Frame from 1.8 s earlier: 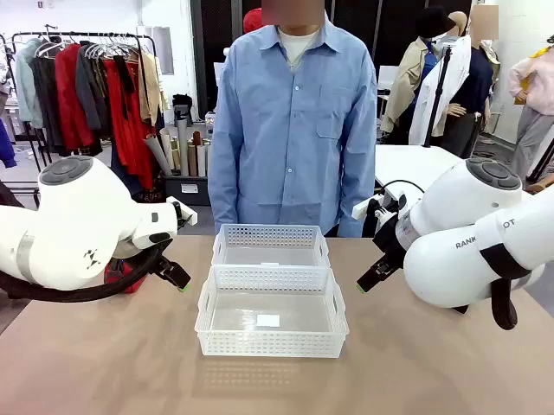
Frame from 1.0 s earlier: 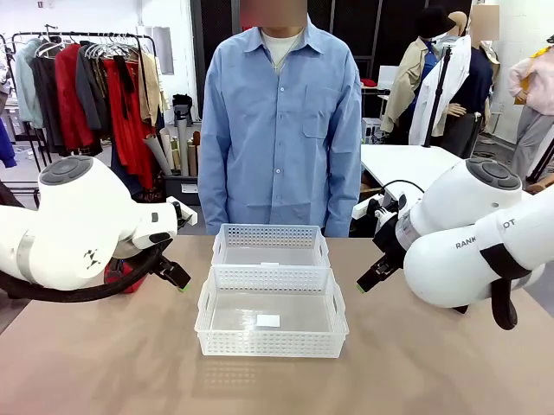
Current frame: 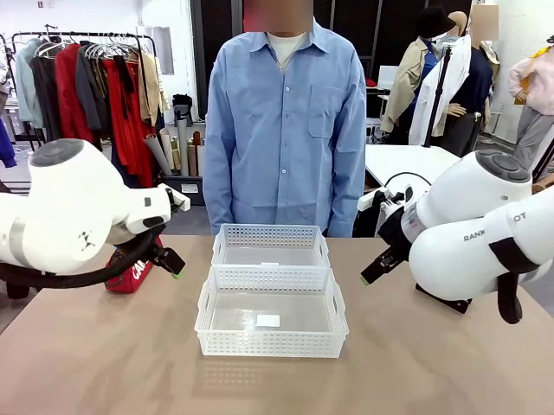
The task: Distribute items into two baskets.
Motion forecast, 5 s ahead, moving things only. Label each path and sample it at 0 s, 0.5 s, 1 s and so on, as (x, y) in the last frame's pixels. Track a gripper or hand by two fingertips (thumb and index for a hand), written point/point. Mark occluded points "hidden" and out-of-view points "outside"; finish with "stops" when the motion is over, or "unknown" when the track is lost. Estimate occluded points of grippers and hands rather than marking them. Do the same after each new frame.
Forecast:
robot's left gripper: (177, 273)/(148, 258) (156, 246)/(127, 234) (111, 212)/(83, 206) (66, 204)/(43, 199) (38, 199)/(18, 196) (31, 200)/(13, 198) (31, 200)/(13, 198) (31, 200)/(13, 198) (31, 200)/(13, 198) (46, 195)/(27, 194) (82, 190)/(61, 191)
robot's right gripper: (392, 261)/(365, 279) (417, 247)/(390, 262) (469, 228)/(445, 234) (528, 222)/(505, 220) outside/(537, 210) outside/(544, 203) stops

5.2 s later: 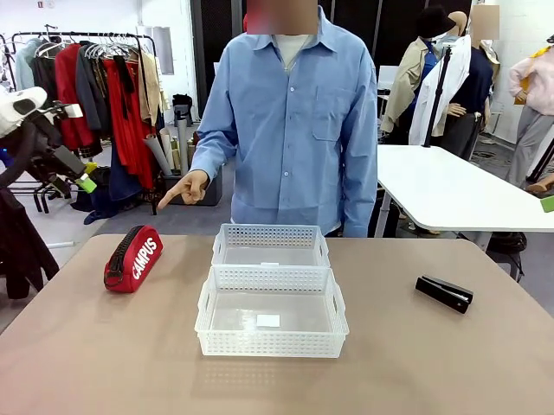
human hand: (195, 196)/(159, 207) (196, 195)/(160, 205) (196, 195)/(160, 205) (194, 194)/(160, 205) (196, 195)/(161, 206) (197, 196)/(162, 207) (197, 196)/(163, 207) (204, 198)/(176, 206) (228, 222)/(220, 230) outside outside
robot's left gripper: (92, 189)/(69, 191) (112, 193)/(87, 195) (123, 206)/(97, 205) (128, 220)/(101, 218) (132, 234)/(104, 231) (136, 247)/(109, 244) (139, 256)/(112, 253) (141, 257)/(115, 254) (136, 262)/(122, 260) (130, 263)/(128, 263) (129, 263)/(127, 262)

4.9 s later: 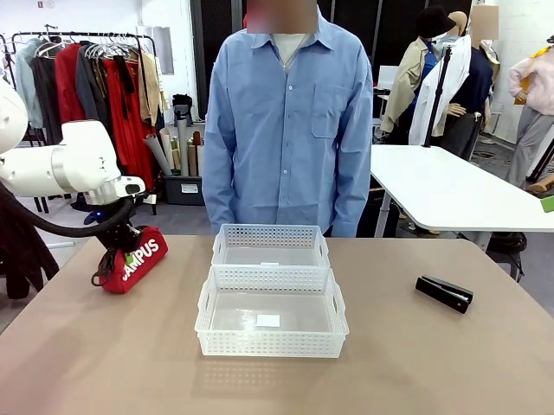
red CAMPUS pencil case: (132, 259) (129, 250) (102, 226) (77, 201) (74, 195) stops
human hand: outside outside outside outside outside outside (277, 151)/(280, 156) (286, 155)/(291, 159) (288, 178)/(278, 188) (285, 187)/(269, 200) (282, 185)/(267, 198)
robot's left gripper: (129, 263)/(127, 263) (126, 253)/(123, 253) (95, 224)/(94, 224) (70, 204)/(69, 203) (64, 199)/(63, 198) stops

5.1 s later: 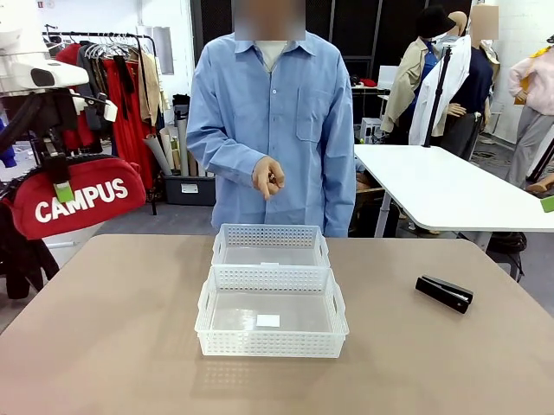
red CAMPUS pencil case: (76, 196) (95, 210) (115, 231) (135, 234) (156, 237) (177, 246) (189, 252) (87, 232) (72, 232) stops
human hand: (281, 186)/(267, 199) (283, 184)/(270, 197) (288, 186)/(275, 200) (288, 186)/(277, 199) (288, 186)/(278, 198) (283, 163)/(266, 147) (280, 145)/(257, 108) (275, 147)/(254, 111) (272, 145)/(252, 110) (276, 146)/(258, 112) (281, 141)/(268, 115)
robot's left gripper: (67, 200)/(66, 198) (87, 216)/(86, 214) (105, 235)/(105, 233) (117, 240)/(118, 238) (144, 240)/(146, 238) (170, 248)/(171, 246) (179, 254)/(180, 252) (62, 234)/(63, 231) stops

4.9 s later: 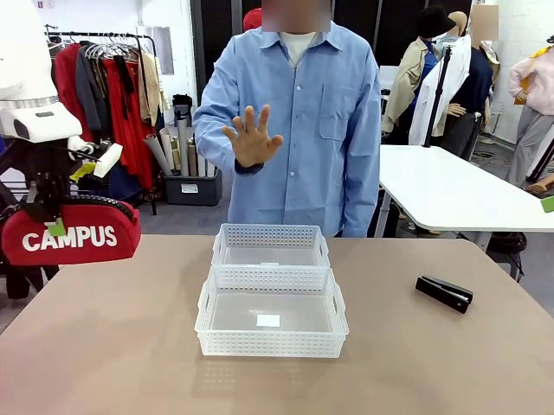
red CAMPUS pencil case: (71, 231) (71, 231) (71, 231) (84, 223) (113, 213) (154, 205) (181, 204) (204, 202) (226, 201) (242, 209) (255, 225)
human hand: (281, 138)/(267, 105) (280, 150)/(275, 154) (280, 184)/(267, 206) (278, 189)/(264, 215) (275, 188)/(263, 213) (276, 187)/(264, 212) (281, 185)/(267, 210) (285, 185)/(271, 210) (290, 185)/(275, 210) stops
robot's left gripper: (59, 234)/(61, 232) (59, 234)/(61, 232) (59, 234)/(61, 232) (63, 233)/(65, 231) (103, 214)/(104, 212) (144, 208)/(145, 207) (173, 205)/(174, 204) (201, 204)/(201, 203) (217, 204)/(217, 203) (232, 211)/(232, 210) (246, 228)/(246, 227)

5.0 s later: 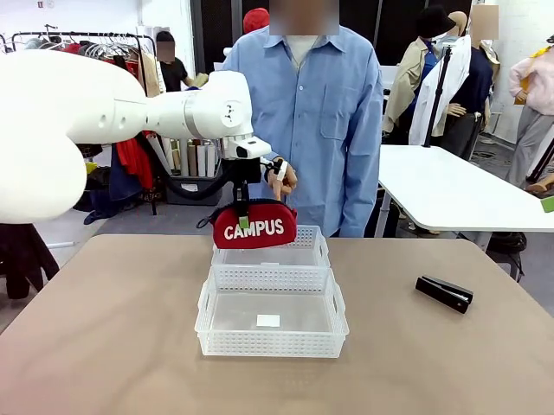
red CAMPUS pencil case: (255, 225) (258, 237) (262, 247) (263, 251) (263, 254) stops
robot's left gripper: (246, 228)/(246, 227) (249, 241)/(250, 239) (254, 249)/(255, 248) (256, 254)/(256, 253) (256, 256)/(257, 255) (255, 257)/(257, 250) (256, 239)/(260, 227) (255, 235)/(259, 223) (256, 235)/(259, 223) (256, 235)/(259, 223) (255, 230)/(257, 217)

